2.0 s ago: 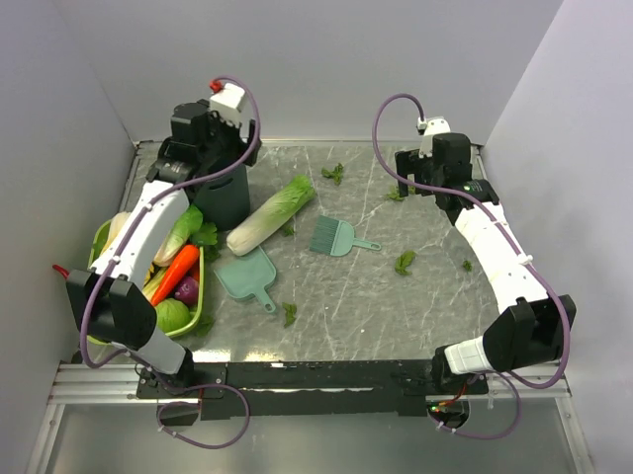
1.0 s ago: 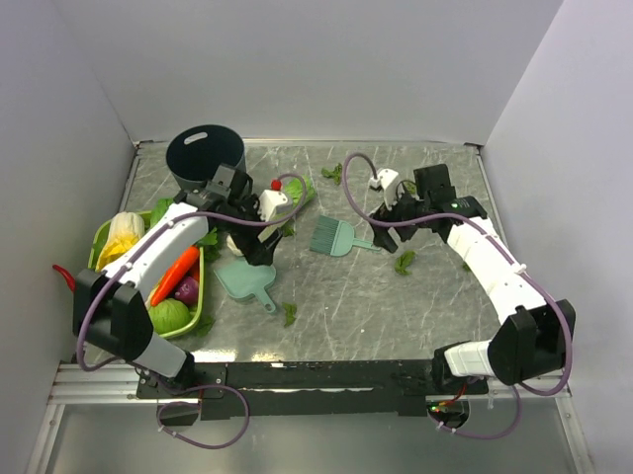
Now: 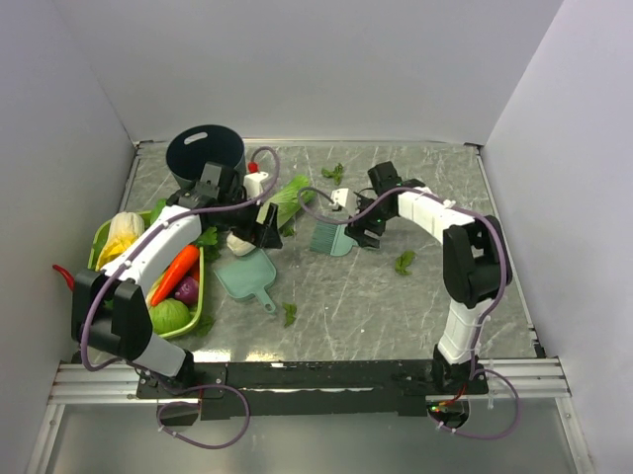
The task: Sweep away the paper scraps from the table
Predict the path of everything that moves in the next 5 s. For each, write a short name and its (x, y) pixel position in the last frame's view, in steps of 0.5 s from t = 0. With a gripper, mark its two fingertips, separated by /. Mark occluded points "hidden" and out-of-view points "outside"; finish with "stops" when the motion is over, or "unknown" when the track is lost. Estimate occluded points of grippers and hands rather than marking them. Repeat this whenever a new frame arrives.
teal hand brush: (339, 237) (339, 237) (339, 238) (331, 214) (322, 188) (315, 195) (317, 199) (304, 194) (284, 205) stops
robot's left gripper: (262, 235)/(282, 246) (259, 237)/(279, 244) (260, 225)/(280, 233) (255, 194)/(272, 219) (291, 205)/(290, 240) (303, 197)/(299, 227) (301, 209)/(301, 210) (295, 176)/(295, 177) (278, 197)/(278, 198) stops
robot's right gripper: (360, 245)/(364, 223) (363, 247)/(364, 229) (363, 244)/(364, 239) (367, 239)/(368, 233) (347, 208)/(349, 203) (333, 218)/(335, 213) (333, 216)/(336, 211) (359, 168)/(375, 146) (344, 179)/(352, 156) (320, 191)/(322, 176) (317, 192)/(318, 186)

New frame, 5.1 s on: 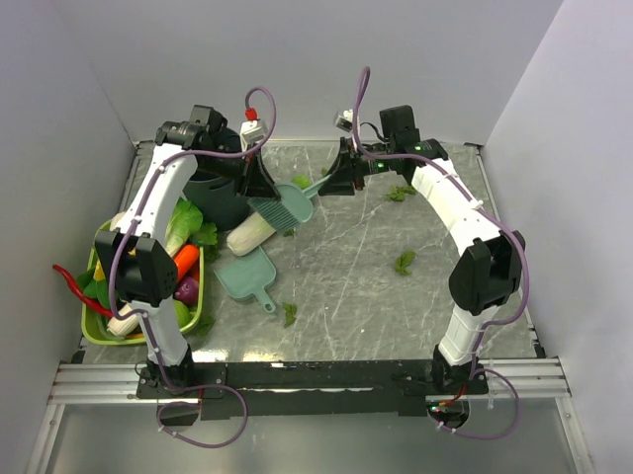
teal hand brush: (288, 205) (289, 205) (289, 205) (289, 205) (289, 206) (298, 212) (328, 237) (340, 249) (341, 246) (345, 244) (353, 244)
robot's left gripper: (282, 196)/(282, 196) (283, 195)/(283, 195) (283, 195)/(283, 196) (283, 195)/(283, 196) (283, 196)/(283, 196) (283, 194)/(283, 202) (270, 226)/(278, 244) (265, 263)/(271, 283) (272, 269)/(279, 280) (272, 281)/(274, 284) (261, 293)/(261, 294)
robot's right gripper: (317, 192)/(318, 187) (313, 193)/(313, 190) (313, 190)/(313, 188) (312, 190)/(312, 188) (313, 191)/(313, 188) (314, 192)/(314, 191) (345, 223)/(346, 222) (357, 236)/(358, 235) (357, 233)/(358, 232) (360, 233)/(361, 232) (367, 233)/(368, 232)

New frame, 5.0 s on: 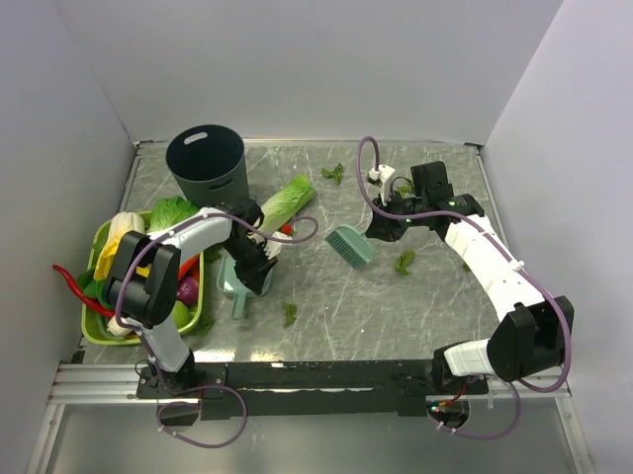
teal hand brush: (353, 244) (352, 235) (348, 227) (348, 227) (348, 228) (349, 230) (349, 230) (352, 232) (331, 267) (287, 290) (298, 279)
teal dustpan: (244, 278) (256, 279) (274, 277) (278, 275) (280, 275) (280, 275) (280, 275) (285, 276) (266, 232) (208, 186) (179, 175)
robot's left gripper: (261, 293)/(261, 294) (264, 298)/(264, 299) (279, 294)/(279, 294) (270, 265)/(274, 284) (244, 279)/(262, 296) (248, 290)/(263, 305) (251, 292)/(260, 301) (254, 295)/(258, 300) (241, 259)/(247, 264) (193, 212)/(202, 215) (172, 215)/(181, 216)
robot's right gripper: (367, 233)/(368, 232) (365, 216)/(366, 215) (362, 216)/(363, 215) (363, 215)/(364, 215) (363, 216)/(364, 215) (363, 219)/(364, 218) (363, 219)/(364, 218) (366, 219)/(367, 218) (346, 250)/(347, 249) (286, 270)/(287, 269) (296, 261)/(297, 260)

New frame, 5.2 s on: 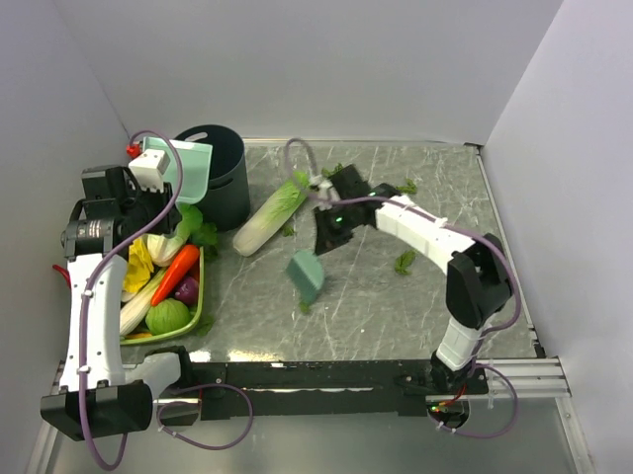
teal hand brush: (308, 273) (272, 249) (241, 249) (232, 252) (237, 263) (248, 275) (256, 272) (229, 297) (245, 298) (280, 280) (278, 282)
teal dustpan: (175, 175) (166, 172) (160, 167) (158, 165) (156, 165) (154, 166) (156, 164) (156, 163) (157, 160) (158, 155) (167, 161)
green paper scrap: (305, 304) (323, 282) stops
green paper scrap: (211, 254) (211, 254) (211, 254) (211, 254) (220, 259) (234, 266) hidden (263, 270) (263, 270) (263, 270) hidden
green paper scrap: (204, 325) (204, 325) (204, 325) (204, 325) (204, 325) (204, 325) (204, 325) (204, 325) (227, 313) (268, 292) hidden
robot's left gripper: (172, 215)/(181, 216) (163, 214)/(173, 215) (158, 206)/(167, 206) (157, 205)/(167, 206) (155, 207)/(165, 208) (155, 207)/(164, 207) (159, 204)/(168, 205) (158, 204)/(168, 204) (159, 204)/(168, 204) (160, 194)/(169, 195) (162, 202)/(171, 203)
robot's right gripper: (317, 252)/(318, 251) (282, 233)/(283, 233) (248, 226)/(249, 227) (253, 243)/(254, 243) (236, 239)/(237, 239) (257, 254)/(258, 255) (273, 246)/(274, 246) (231, 278)/(232, 277) (244, 287)/(245, 287) (284, 266)/(285, 266) (283, 262)/(284, 261)

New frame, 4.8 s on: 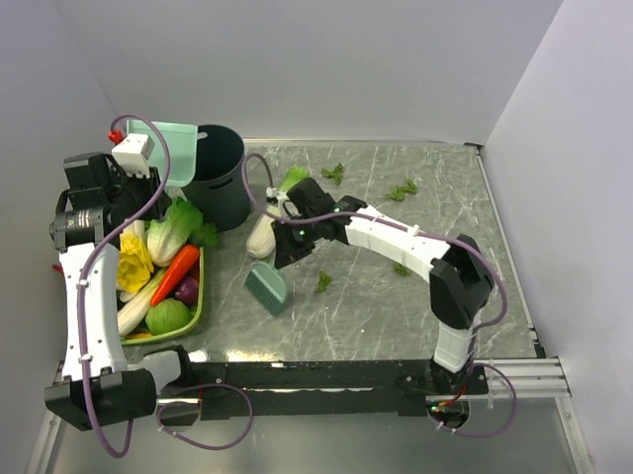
teal hand brush: (268, 285) (301, 275) (332, 246) (351, 209) (331, 201) (323, 202) (317, 218) (325, 233) (345, 237) (347, 230) (347, 258)
teal dustpan: (160, 157) (184, 171) (248, 221) (270, 294) (272, 298) (273, 298) (273, 298) (272, 295) (275, 290) (272, 285) (277, 285)
green paper scrap: hidden (299, 229) (299, 229) (299, 229) (299, 229) (299, 229) (299, 229) (307, 239) (318, 252) stops
green paper scrap: hidden (284, 258) (299, 242) (299, 242) (299, 242) (299, 242) (299, 242) (303, 255) (310, 261) stops
robot's left gripper: (161, 199)/(170, 200) (176, 212)/(185, 215) (219, 247)/(223, 254) (235, 304)/(236, 312) (237, 304)/(241, 314) (229, 304)/(238, 327) (229, 309)/(233, 318) (227, 309)/(230, 315) (229, 301)/(232, 307) (228, 292)/(230, 298) (236, 291)/(238, 297)
robot's right gripper: (277, 265)/(278, 265) (318, 254)/(319, 254) (343, 230)/(344, 229) (359, 206)/(360, 205) (339, 201)/(339, 200) (332, 199)/(332, 198) (325, 215)/(324, 213) (331, 236)/(331, 234) (357, 236)/(357, 234) (353, 225)/(354, 224) (347, 243)/(348, 242)

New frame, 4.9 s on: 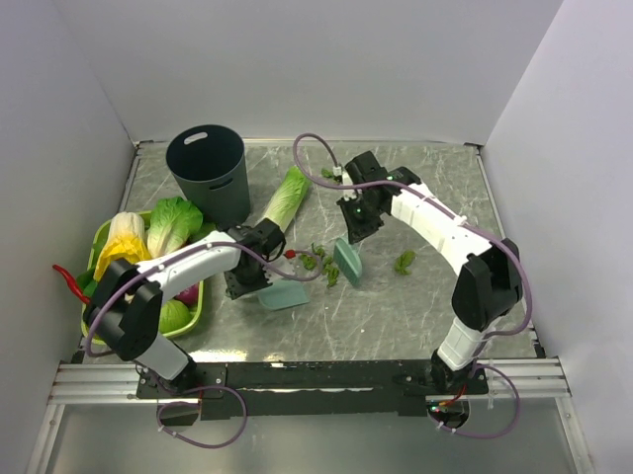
teal hand brush: (349, 258) (333, 256) (344, 243) (341, 250) (323, 260) (348, 233) (358, 230) (353, 232) (348, 234) (346, 237) (345, 241)
teal dustpan: (276, 285) (286, 281) (282, 283) (285, 282) (295, 280) (295, 262) (289, 214) (261, 154) (223, 113) (184, 110) (173, 111)
green paper scrap: (332, 276) (292, 291) (278, 297) (280, 297) (290, 294) (291, 277) (281, 227) (253, 168) (219, 128) (192, 130) hidden
green paper scrap: (318, 252) (313, 262) (314, 265) (311, 271) (300, 287) (300, 271) (287, 222) (259, 163) (225, 124) (198, 125) hidden
green paper scrap: (310, 261) (308, 264) (310, 265) (306, 271) (292, 287) (293, 272) (283, 223) (254, 164) (220, 124) (194, 126) hidden
green paper scrap: (326, 264) (322, 270) (326, 278) (322, 283) (307, 293) (306, 275) (292, 224) (264, 165) (231, 125) (203, 125) hidden
robot's left gripper: (233, 291)/(235, 298) (249, 284)/(251, 290) (240, 290)/(243, 296) (241, 291)/(243, 297) (255, 288)/(257, 294) (248, 279)/(251, 285) (252, 241)/(256, 247) (226, 184)/(232, 188) (193, 157)/(200, 160) (141, 151)/(148, 156) (122, 141)/(128, 147)
robot's right gripper: (351, 242)/(353, 242) (328, 245)/(329, 244) (347, 227)/(348, 227) (340, 242)/(342, 241) (326, 241)/(327, 241) (351, 220)/(353, 220) (366, 218)/(367, 217) (357, 217)/(359, 217) (354, 219)/(356, 218) (351, 221)/(353, 220) (349, 226)/(351, 226)

